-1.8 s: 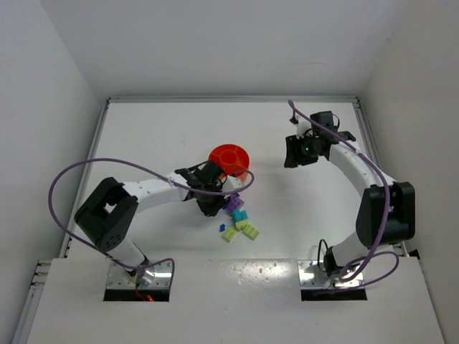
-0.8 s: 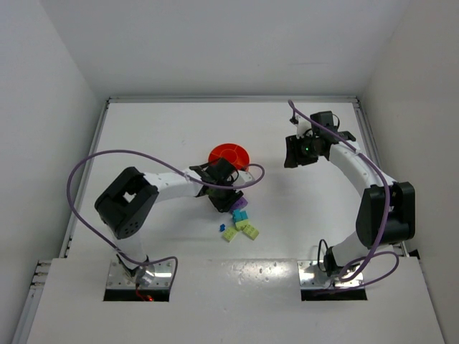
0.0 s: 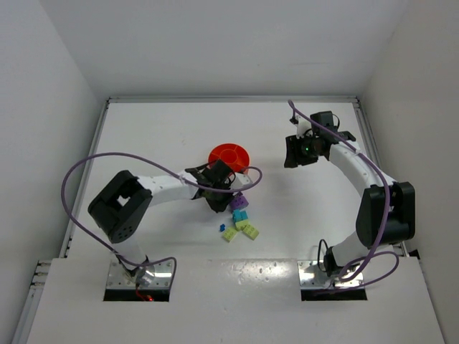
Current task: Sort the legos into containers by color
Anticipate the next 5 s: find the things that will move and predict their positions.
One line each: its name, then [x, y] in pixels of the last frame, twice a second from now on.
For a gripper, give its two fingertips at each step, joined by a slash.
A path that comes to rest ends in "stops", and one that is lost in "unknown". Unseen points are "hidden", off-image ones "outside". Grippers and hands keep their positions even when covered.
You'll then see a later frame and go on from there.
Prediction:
robot's left gripper: [224, 209]/[224, 210] [231, 177]/[231, 178] [220, 159]/[221, 160] [218, 159]/[220, 162] [214, 173]/[216, 179] [220, 229]/[216, 238] [224, 228]/[219, 238] [226, 225]/[218, 239] [226, 224]/[219, 237] [226, 226]/[224, 230] [225, 214]/[223, 218]

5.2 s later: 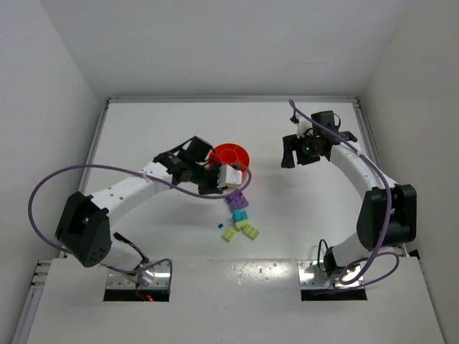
robot's left gripper: [223, 189]/[222, 193] [212, 164]/[213, 167] [214, 159]/[217, 166] [211, 168]/[211, 180] [222, 221]/[216, 233] [223, 222]/[218, 231] [223, 223]/[218, 232] [224, 223]/[219, 231] [222, 226]/[221, 229] [217, 162]/[217, 166] [215, 162]/[215, 165]

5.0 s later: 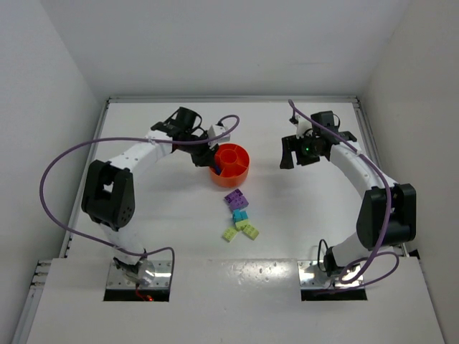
long teal lego: [237, 216] [237, 216] [237, 216] [237, 216] hidden [237, 216] [222, 203] [219, 170] [235, 160] [234, 165] [233, 168]
robot's left gripper: [215, 162]/[215, 165] [215, 158]/[218, 166] [203, 141]/[209, 150] [176, 144]/[187, 151] [171, 145]/[183, 151] [170, 148]/[182, 155] [171, 146]/[183, 153] stops
robot's right gripper: [281, 166]/[297, 162] [281, 166]/[297, 162] [270, 178]/[284, 172] [236, 208]/[246, 197] [233, 221]/[242, 210] [234, 216]/[238, 212] [224, 204]/[227, 200] [224, 168]/[227, 164] [239, 161]/[242, 158] [236, 166]/[239, 163] [235, 167]/[238, 164]

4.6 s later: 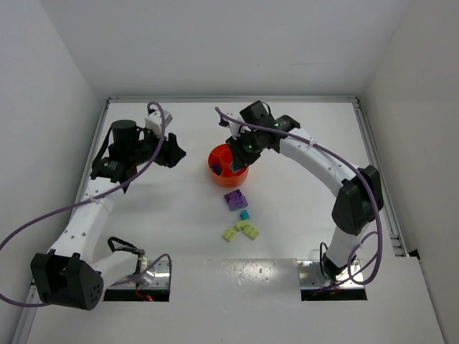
long teal lego: [234, 166] [233, 169] [230, 174] [230, 175] hidden hidden hidden hidden hidden [230, 175] [230, 175]
square teal lego: [245, 215] [245, 215] [245, 215] [245, 215] [245, 215] [245, 215] [245, 215] hidden [230, 178] hidden [238, 172]
robot's right gripper: [236, 167]/[239, 164] [235, 168]/[238, 165] [235, 169]/[243, 162] [255, 213]/[260, 206] [245, 216]/[250, 209] [241, 216]/[248, 209] [242, 219]/[249, 212] [245, 208]/[247, 205] [232, 179]/[234, 176] [236, 172]/[239, 170] [234, 172]/[239, 167]

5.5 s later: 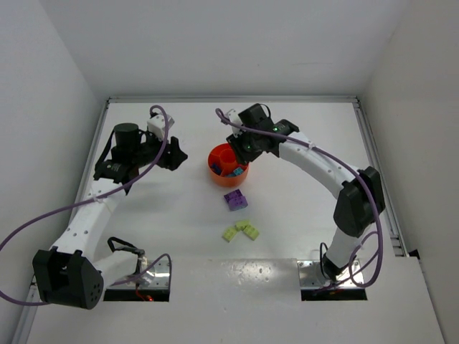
square teal lego: [238, 171] [238, 171] [238, 171] [235, 174] [232, 175] [229, 176] [229, 176] [229, 176] hidden [217, 168] hidden
robot's right gripper: [239, 161]/[245, 156] [244, 151]/[261, 141] [244, 158]/[260, 148] [245, 168]/[260, 159] [240, 171]/[255, 161] [238, 170]/[253, 160] [233, 177]/[245, 166] [230, 182]/[242, 171] [225, 187]/[237, 176] [207, 182]/[218, 170] [220, 181]/[232, 170]

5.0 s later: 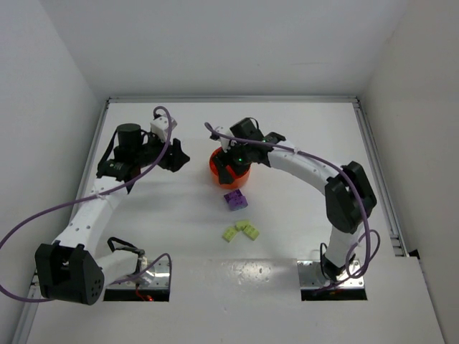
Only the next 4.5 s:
robot's left gripper: [177, 149]/[189, 158] [177, 149]/[189, 157] [177, 149]/[190, 157] [184, 154]/[195, 164] [215, 209]/[219, 222] [224, 227]/[228, 242] [231, 230]/[235, 247] [228, 222]/[233, 237] [230, 227]/[235, 242] [235, 230]/[237, 238]
robot's right gripper: [220, 181]/[232, 170] [230, 187]/[242, 176] [233, 184]/[245, 172] [233, 172]/[245, 159] [275, 155]/[293, 151] [286, 150]/[303, 149] stops

